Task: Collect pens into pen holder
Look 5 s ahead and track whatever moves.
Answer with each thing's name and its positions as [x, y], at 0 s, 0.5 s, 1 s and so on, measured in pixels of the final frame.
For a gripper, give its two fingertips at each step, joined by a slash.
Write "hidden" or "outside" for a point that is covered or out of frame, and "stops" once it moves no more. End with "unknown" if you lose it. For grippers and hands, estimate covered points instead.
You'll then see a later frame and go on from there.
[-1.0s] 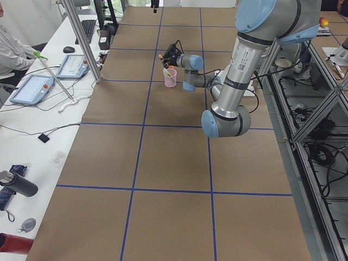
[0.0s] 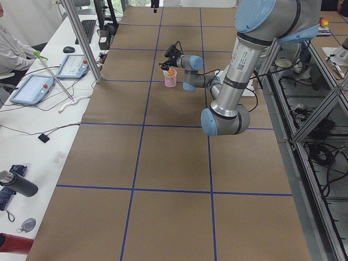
robot's left gripper: [160, 64]/[165, 56] [163, 68]/[170, 58] [164, 79]/[171, 69] [155, 105]/[164, 95] [150, 138]/[160, 125] [155, 174]/[161, 155] [163, 191]/[169, 171] [173, 194]/[175, 174] stops
robot's right gripper: [155, 13]/[152, 9] [154, 12]/[152, 7] [157, 8]/[156, 3] [165, 3]/outside [174, 1]/outside [178, 3]/outside stops

